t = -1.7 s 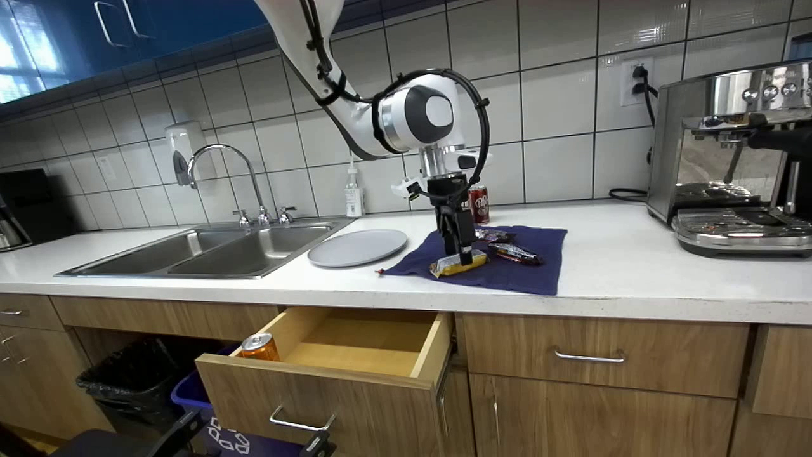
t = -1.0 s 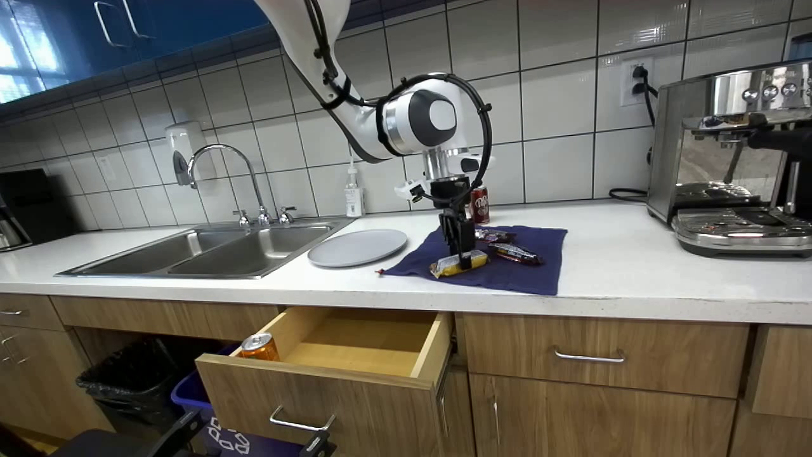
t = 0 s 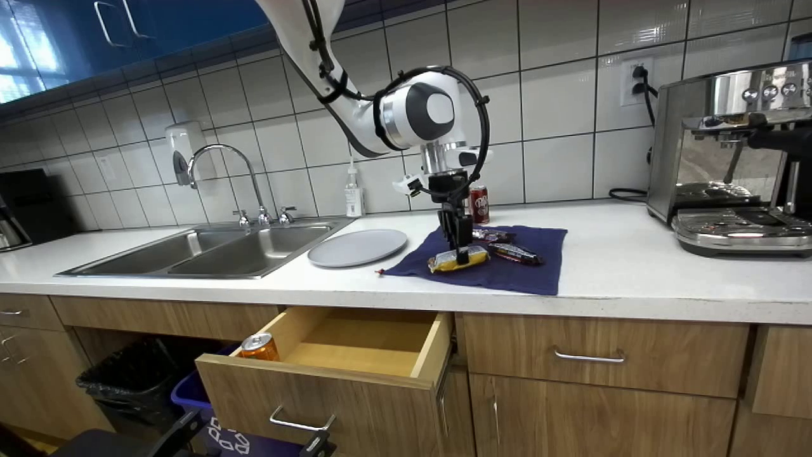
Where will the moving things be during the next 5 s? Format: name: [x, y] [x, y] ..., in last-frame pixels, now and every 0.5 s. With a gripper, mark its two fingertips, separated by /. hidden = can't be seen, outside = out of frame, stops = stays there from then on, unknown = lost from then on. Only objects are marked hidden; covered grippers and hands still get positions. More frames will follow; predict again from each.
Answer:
yellow snack bar: [458, 259] [438, 259] [411, 261] [386, 271] [368, 284] [364, 302] [359, 321] [357, 333] hidden hidden hidden
gripper: [465, 264]/[458, 260] [447, 264]/[440, 260] [418, 267]/[411, 262] [392, 276]/[385, 271] [376, 289]/[368, 284] [365, 312]/[358, 307] [361, 331]/[355, 324] [362, 343]/[356, 334] [367, 333]/[358, 317] [368, 305]/[359, 289] [381, 287]/[371, 272]

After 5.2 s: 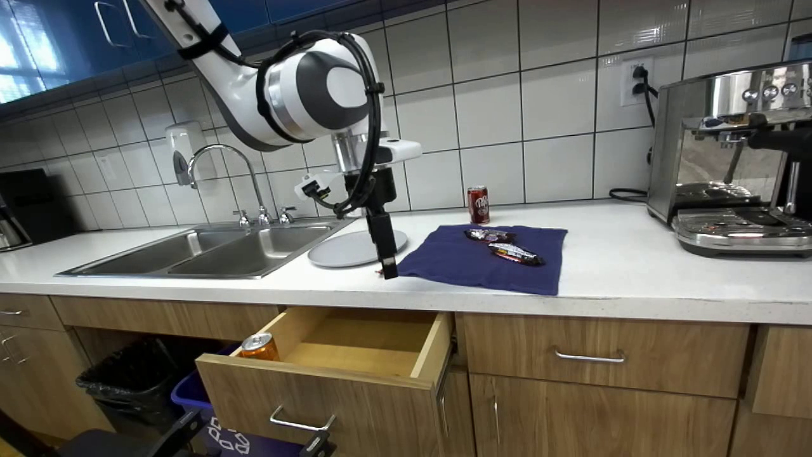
gripper: [393, 278]/[383, 262] [425, 255]/[413, 242] [447, 251]/[434, 238] [459, 252]/[447, 239] [473, 252]/[462, 239] [487, 251]/[475, 238] [501, 250]/[491, 235] [514, 252]/[504, 236] [521, 254]/[511, 239] [527, 259]/[517, 244] [529, 261]/[518, 247]

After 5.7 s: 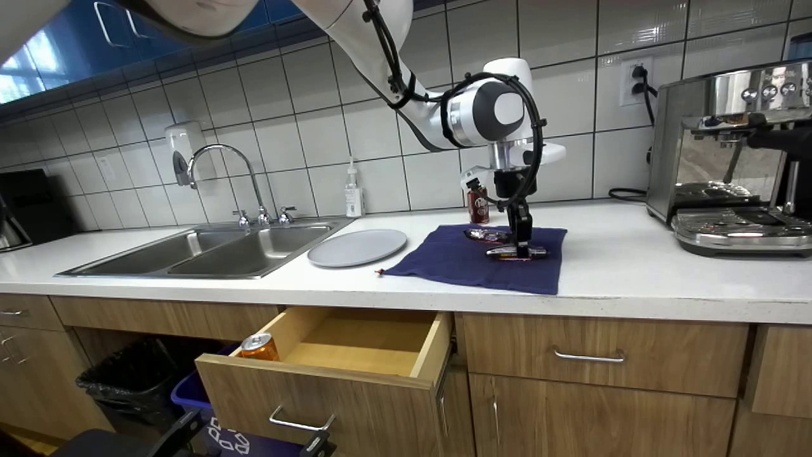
Snickers bar: [516, 253] [520, 248] [513, 242] [503, 235] [494, 228] [470, 235] [444, 242] [421, 255] [397, 272] [378, 290] [370, 308]
gripper: [525, 258]/[522, 255] [527, 255]/[525, 253] [529, 240]/[527, 238] [520, 232]/[518, 230] [500, 233]/[499, 231] [477, 239]/[475, 237] [452, 247]/[450, 245] [429, 258]/[427, 256] [406, 274]/[405, 271] [385, 295]/[384, 291] [374, 311]/[374, 307]

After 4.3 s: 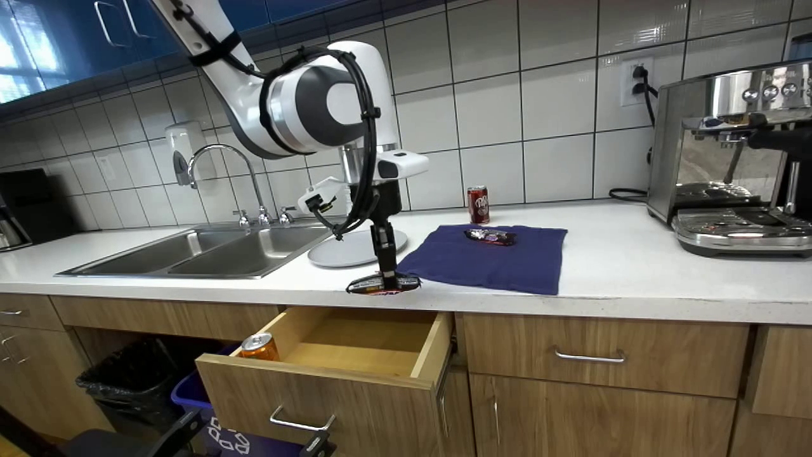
Snickers bar: [383, 284] [369, 301] [374, 323] [380, 346] [387, 368] stops
gripper: [392, 289]/[391, 285] [376, 305]/[376, 302] [372, 323]/[371, 319] [370, 336]/[370, 332] [372, 336]/[372, 320] [379, 316]/[379, 294] [400, 287]/[397, 267] [426, 252]/[420, 236] [452, 235]/[444, 221] [471, 230]/[461, 218] [486, 227]/[473, 216]

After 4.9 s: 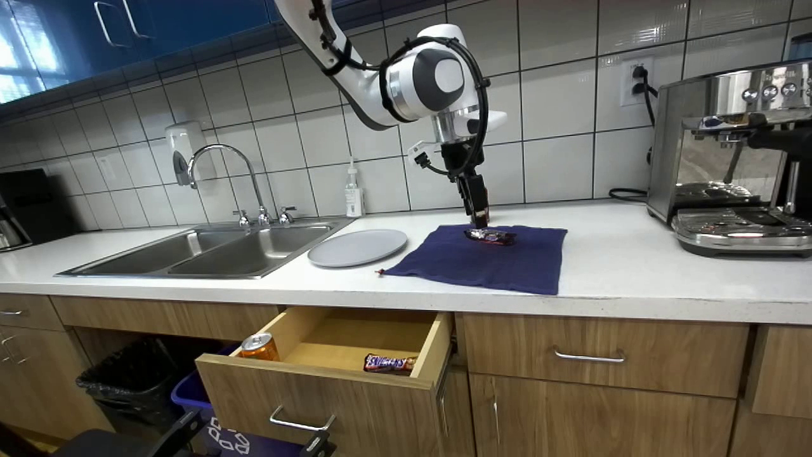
dark brown candy bar: [490, 236] [490, 236] [490, 236] [490, 236] [490, 236] [490, 236] [489, 236] [488, 235] [487, 232] [486, 226] [482, 221]
gripper: [484, 228]/[472, 216] [491, 224]/[478, 214] [494, 226]/[480, 218] [497, 233]/[483, 224] [498, 237]/[486, 227] [499, 239]/[488, 229] [501, 242]/[490, 232] [499, 246]/[494, 240] [498, 242]/[496, 239] [499, 237]/[497, 235] [493, 228]/[491, 226]

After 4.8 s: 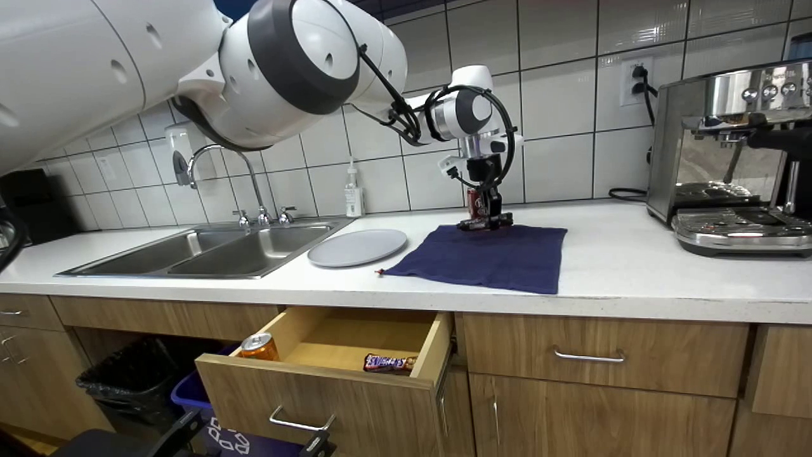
dark brown candy bar: [486, 222] [476, 218] [463, 217] [445, 226] [426, 235] [408, 247] [389, 259] [370, 272] [364, 284] [361, 294] [360, 303]
gripper: [496, 231]/[494, 229] [487, 225]/[485, 223] [476, 223]/[474, 222] [463, 227]/[461, 225] [441, 240]/[439, 238] [414, 258]/[413, 255] [394, 270]/[392, 267] [381, 281]/[380, 278] [376, 294]/[375, 289] [373, 306]/[373, 301] [372, 313]/[372, 308]

